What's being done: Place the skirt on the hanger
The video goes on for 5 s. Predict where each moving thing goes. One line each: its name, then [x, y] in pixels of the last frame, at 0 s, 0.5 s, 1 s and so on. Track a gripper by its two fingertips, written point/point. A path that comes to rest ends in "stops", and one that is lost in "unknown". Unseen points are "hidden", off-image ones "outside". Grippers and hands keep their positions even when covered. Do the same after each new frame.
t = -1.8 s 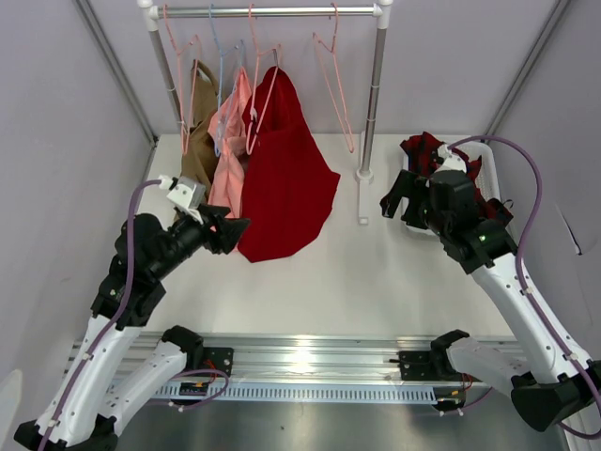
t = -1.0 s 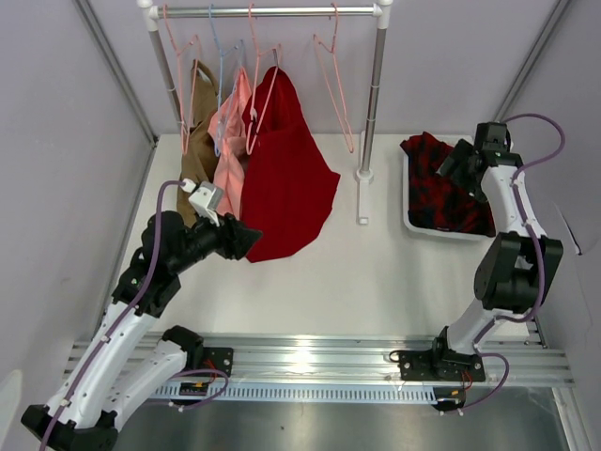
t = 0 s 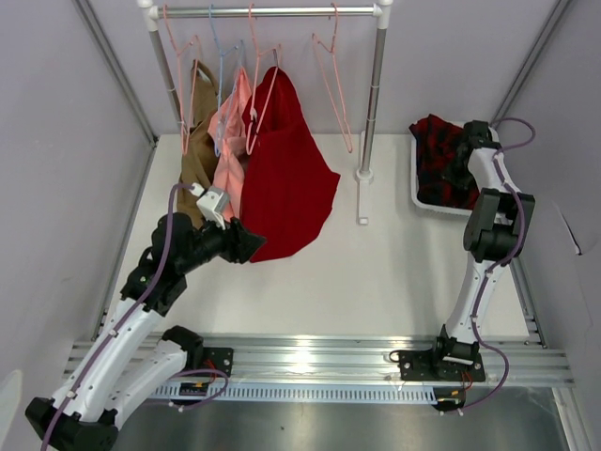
red plaid skirt: [453, 164] [458, 150] [483, 121] [440, 162] [387, 242] [362, 263] [357, 260] [357, 260] [354, 263] [345, 262] [345, 262]
robot's left gripper: [251, 232]/[265, 238] [253, 231]/[266, 237] [252, 230]/[265, 237] [250, 230]/[263, 237] [261, 245]/[272, 251] [297, 272]/[308, 278] [309, 269]/[322, 274] [318, 265]/[321, 266] [310, 257]/[310, 257] [291, 259]/[291, 259] [283, 258]/[283, 258]
robot's right gripper: [446, 188]/[448, 189] [460, 153]/[462, 154] [499, 90]/[502, 92] [443, 125]/[446, 126] [371, 233]/[373, 233] [339, 237]/[341, 238] [336, 235]/[338, 235] [334, 236]/[337, 236] [338, 242]/[366, 248] [369, 275]/[394, 283] [367, 316]/[381, 319]

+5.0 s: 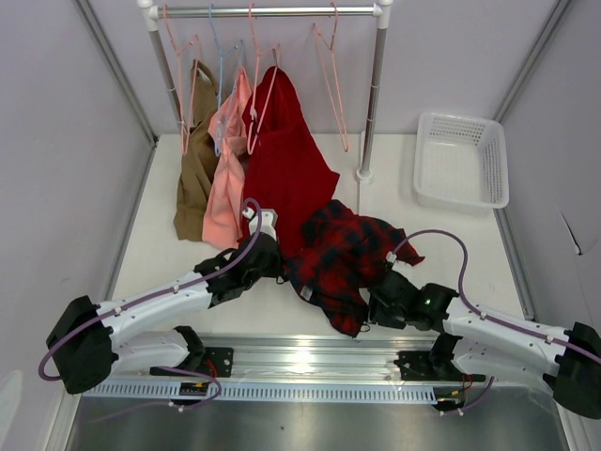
red plaid skirt: [345, 262] [345, 262] [346, 260] [344, 256] [345, 240] [337, 247] [332, 251] stops
robot's left gripper: [283, 258]/[283, 258] [284, 260]/[284, 260] [282, 262]/[282, 262] [277, 242]/[277, 242] [258, 202]/[258, 202] [272, 213]/[272, 213] [279, 278]/[279, 278] [283, 254]/[289, 254] [285, 242]/[296, 245] [302, 137]/[324, 137] [317, 76]/[347, 72]
robot's right gripper: [366, 318]/[380, 320] [354, 320]/[369, 323] [365, 309]/[365, 309] [408, 238]/[408, 238] [419, 182]/[419, 182] [406, 198]/[406, 198] [378, 267]/[378, 267] [378, 260]/[378, 260] stops

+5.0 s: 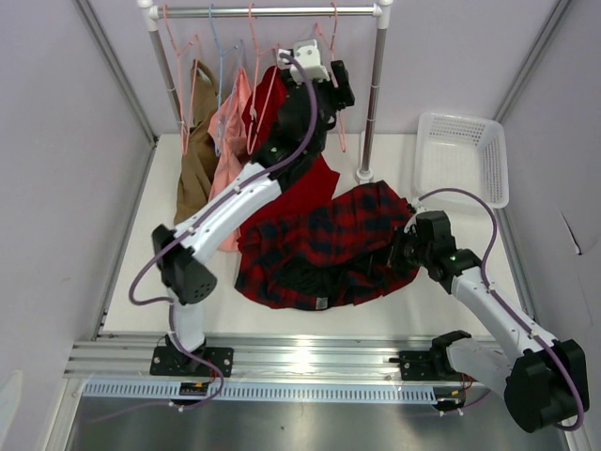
pink hanger: [332, 82] [332, 83] [327, 83] [320, 78] [311, 71] [308, 79] [291, 133] [286, 213] [295, 267] [302, 269] [303, 265]
robot's left gripper: [316, 77]/[346, 73] [317, 78]/[345, 76] [315, 71]/[330, 70] [320, 65]/[320, 65] [317, 56]/[317, 56] [311, 56]/[311, 56] [300, 112]/[300, 112] [278, 202]/[278, 202] [291, 258]/[291, 258] [300, 259]/[300, 259] [297, 251]/[297, 251]
robot's right gripper: [376, 259]/[376, 259] [373, 259]/[373, 259] [373, 259]/[373, 259] [372, 259]/[372, 259] [373, 258]/[373, 258] [373, 258]/[373, 258] [374, 258]/[374, 258] [374, 256]/[374, 256] [381, 258]/[385, 259] [384, 260]/[390, 262] [386, 255]/[387, 255]

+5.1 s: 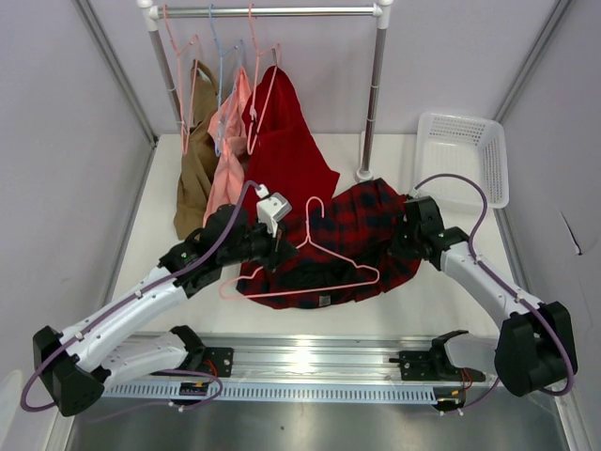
pink hanger: [302, 264] [296, 256] [299, 253] [301, 253] [303, 254] [303, 255] [303, 255] [305, 258] [309, 261] [314, 263] [321, 263]
robot's left gripper: [297, 251]/[297, 251] [292, 243]/[292, 243] [294, 240]/[294, 240] [296, 241]/[296, 241] [298, 241]/[298, 241] [298, 242]/[298, 242] [299, 242]/[299, 242] [300, 243]/[300, 243] [305, 247]/[305, 247] [310, 250]/[310, 250] [317, 251]/[317, 251]

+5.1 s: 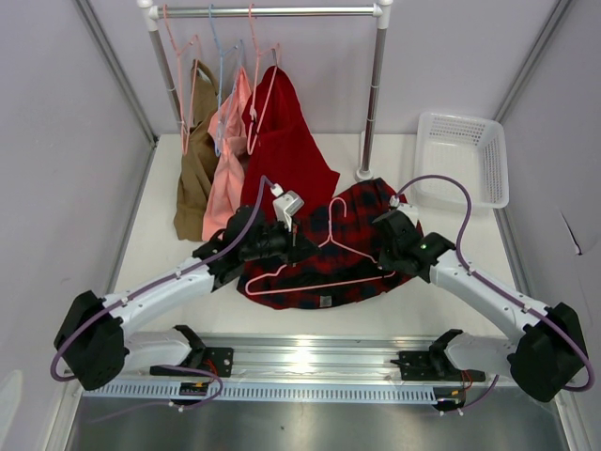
pink hanger: [324, 263] [334, 264] [340, 267] [341, 273] [347, 279] [358, 280] [367, 281] stops
robot's left gripper: [321, 250]/[321, 250] [333, 251]/[333, 251] [338, 256]/[338, 256] [338, 261]/[338, 261] [343, 267]/[343, 267] [357, 264]/[357, 264] [362, 269]/[362, 269] [364, 270]/[364, 270] [363, 271]/[363, 271] [341, 247]/[351, 254] [275, 266]/[288, 270]
robot's right gripper: [385, 261]/[385, 261] [387, 266]/[387, 266] [387, 270]/[397, 271] [392, 269]/[406, 272] [390, 264]/[406, 268] [384, 250]/[402, 255] [374, 249]/[392, 253] [366, 256]/[379, 258] [369, 257]/[371, 257] stops

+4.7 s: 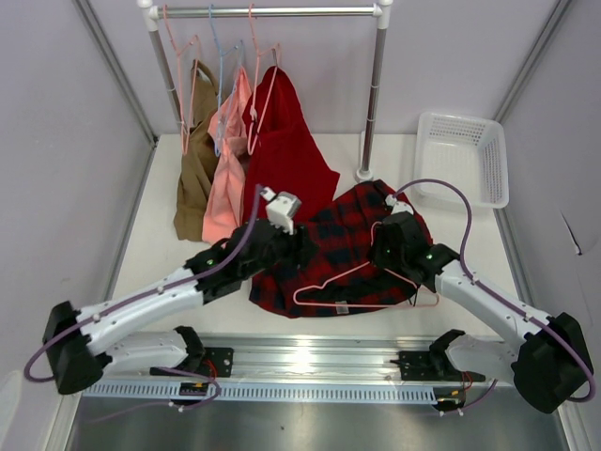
robot's left gripper: [306, 240]/[319, 246] [275, 290]/[287, 294] [276, 305]/[291, 310] [281, 302]/[296, 306] [281, 295]/[281, 295] [274, 285]/[274, 285] [277, 286]/[277, 286] [280, 290]/[283, 291] [284, 301]/[290, 303] [294, 296]/[299, 296] [290, 295]/[298, 294]
robot's right gripper: [370, 255]/[372, 255] [370, 251]/[373, 251] [371, 249]/[373, 250] [371, 249]/[374, 250] [371, 248]/[374, 248] [373, 244]/[375, 244] [377, 245]/[380, 245] stops

